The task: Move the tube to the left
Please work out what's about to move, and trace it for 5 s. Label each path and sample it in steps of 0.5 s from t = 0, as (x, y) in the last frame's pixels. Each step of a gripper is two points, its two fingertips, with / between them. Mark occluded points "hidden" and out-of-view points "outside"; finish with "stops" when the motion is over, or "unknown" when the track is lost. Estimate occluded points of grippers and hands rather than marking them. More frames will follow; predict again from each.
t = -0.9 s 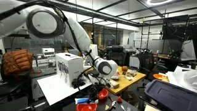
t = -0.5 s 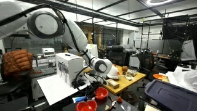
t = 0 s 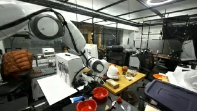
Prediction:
blue and white tube: (80, 99) (78, 98) (77, 98) (76, 98) (74, 97) (73, 98) (71, 100) (70, 99) (70, 100) (70, 103) (69, 106)
gripper: (83, 101)/(82, 100) (82, 100)/(81, 99) (81, 100)/(80, 99) (79, 99)/(78, 98) (78, 98)/(77, 97) (76, 98)/(75, 98) (73, 102)/(71, 101) (71, 100)/(70, 100) (72, 101)/(71, 100) (72, 102)/(71, 101) (74, 102)/(70, 99)

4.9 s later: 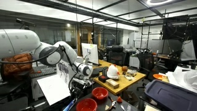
gripper: (74, 102)/(70, 99) (78, 101)/(71, 96) (85, 100)/(80, 94) (95, 98)/(93, 91) (93, 102)/(92, 95) (88, 109)/(88, 100) (77, 110)/(79, 102) (74, 108)/(76, 99) (77, 100)/(79, 91) (75, 92)/(78, 85) (74, 88)/(76, 82)

